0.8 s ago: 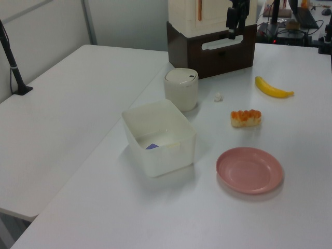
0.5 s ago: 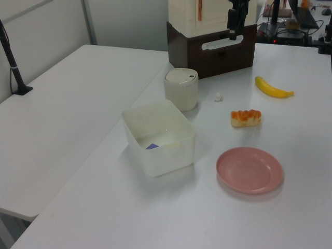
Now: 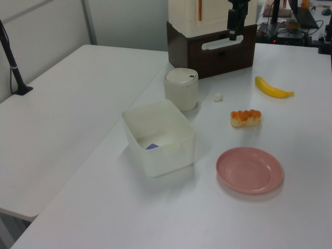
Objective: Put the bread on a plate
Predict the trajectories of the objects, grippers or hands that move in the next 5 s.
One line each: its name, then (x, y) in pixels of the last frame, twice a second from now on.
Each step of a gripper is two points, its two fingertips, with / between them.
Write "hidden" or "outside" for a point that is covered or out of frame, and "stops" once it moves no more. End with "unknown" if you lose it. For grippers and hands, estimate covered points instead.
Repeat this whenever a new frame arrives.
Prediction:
bread with orange topping: (246, 118) (246, 118) (246, 118) (246, 118) (246, 118) (247, 117) (245, 113) (255, 109) (258, 138) (248, 152) (241, 162)
gripper: (240, 31)/(233, 40) (239, 38)/(233, 48) (239, 79)/(237, 92) (239, 102)/(238, 118) (238, 104)/(237, 120) (240, 108)/(239, 120) (236, 109)/(236, 111) (245, 106)/(245, 107) (247, 136)/(248, 138) (239, 121)/(240, 137) (235, 73)/(228, 90)

